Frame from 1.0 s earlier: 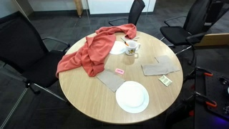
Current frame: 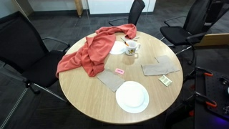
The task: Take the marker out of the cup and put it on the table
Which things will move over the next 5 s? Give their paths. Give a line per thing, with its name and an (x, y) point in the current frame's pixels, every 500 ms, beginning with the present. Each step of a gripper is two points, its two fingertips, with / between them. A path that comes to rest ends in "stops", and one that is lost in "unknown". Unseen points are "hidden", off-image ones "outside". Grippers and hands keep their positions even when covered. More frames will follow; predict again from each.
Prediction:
gripper: (204, 20)/(203, 30) (203, 20)/(202, 30) (183, 19)/(180, 28) (161, 19)/(160, 27) (150, 21)/(152, 29) (150, 21)/(152, 29) (146, 27)/(148, 35) (141, 34)/(143, 42) (138, 36)/(141, 44) (137, 37)/(139, 44) (134, 39)/(135, 44)

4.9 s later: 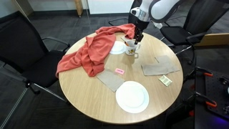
marker with orange cap: (130, 47) (130, 47) (130, 47) (130, 47) (130, 47) (130, 43) (130, 36) (135, 31) (149, 30) (151, 40) (153, 49)
gripper: (135, 39)/(136, 44) (132, 41)/(132, 44) (129, 42)/(130, 45) (128, 44)/(129, 47) (129, 45)/(129, 46) (129, 44)/(129, 45) (127, 37)/(127, 38) (134, 27)/(134, 28) (149, 28)/(149, 29) (153, 39)/(153, 40) (153, 47)/(153, 48)

